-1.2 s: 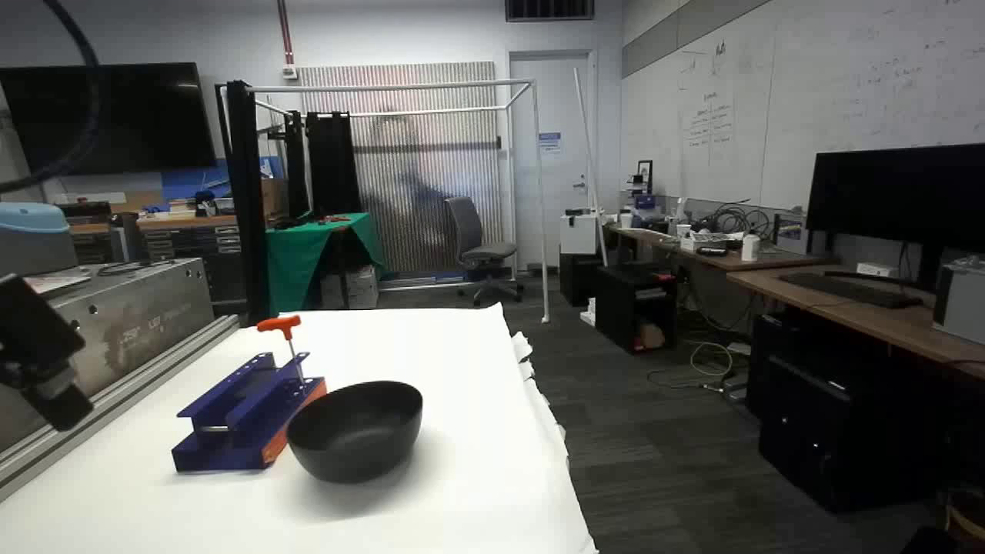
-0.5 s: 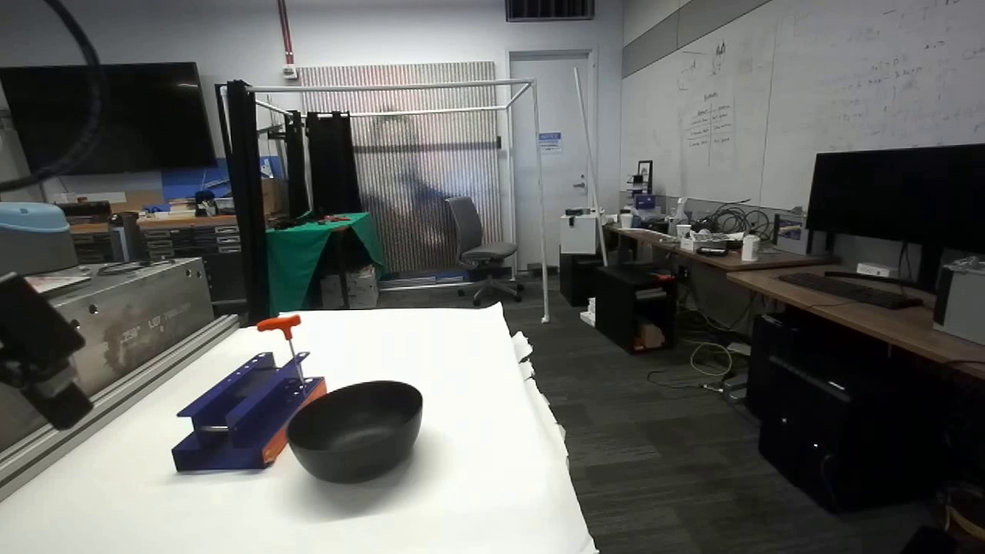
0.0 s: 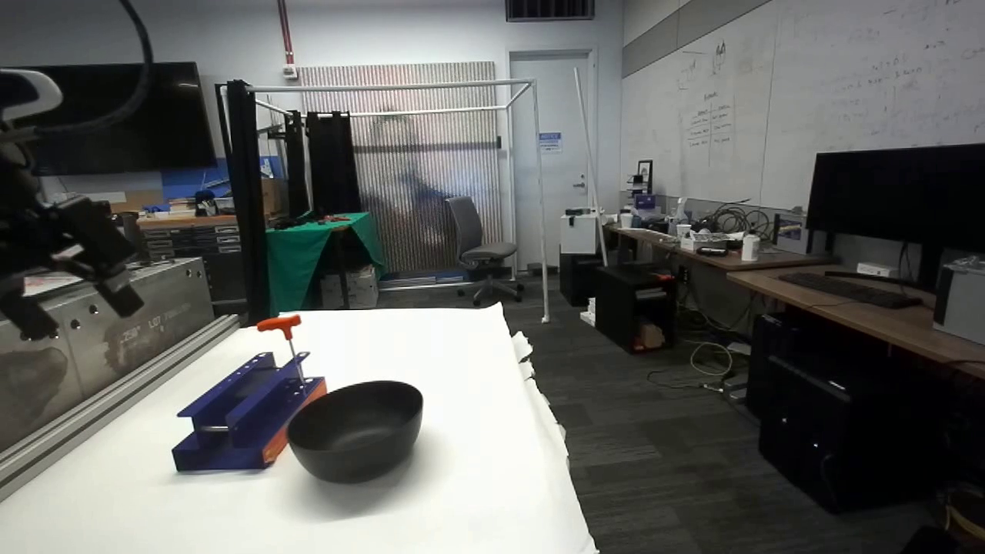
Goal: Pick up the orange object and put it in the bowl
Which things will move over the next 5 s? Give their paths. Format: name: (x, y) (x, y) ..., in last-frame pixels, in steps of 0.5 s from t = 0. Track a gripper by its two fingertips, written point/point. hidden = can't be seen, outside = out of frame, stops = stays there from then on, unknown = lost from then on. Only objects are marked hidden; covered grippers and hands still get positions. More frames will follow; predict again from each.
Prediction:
orange T-handle hex key: (285, 339) (285, 339) (285, 339) (285, 339) (285, 339) (285, 339) (286, 337) (290, 333) (292, 328) (285, 299) (291, 264)
gripper: (131, 309)/(50, 330) (187, 293)/(146, 296) (191, 322)/(178, 308) (224, 312)/(227, 288) (246, 300)/(258, 270) (251, 311)/(269, 281) (278, 317)/(300, 289) (293, 331)/(310, 310) (300, 329)/(306, 323) (292, 301)/(297, 296) (297, 255)/(303, 251)

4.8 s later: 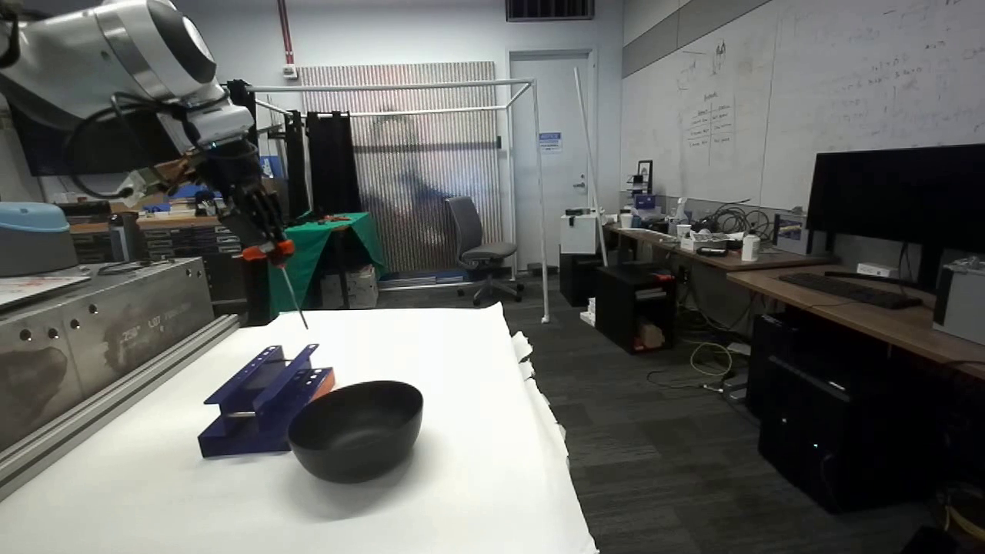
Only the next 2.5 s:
orange T-handle hex key: (277, 266) (310, 295) (327, 349) (321, 380) (317, 403) (317, 403)
gripper: (283, 263)/(289, 258) (322, 284)/(329, 281) (336, 352)/(344, 351) (335, 379)/(348, 378) (312, 365)/(337, 369) (330, 334)/(334, 332)

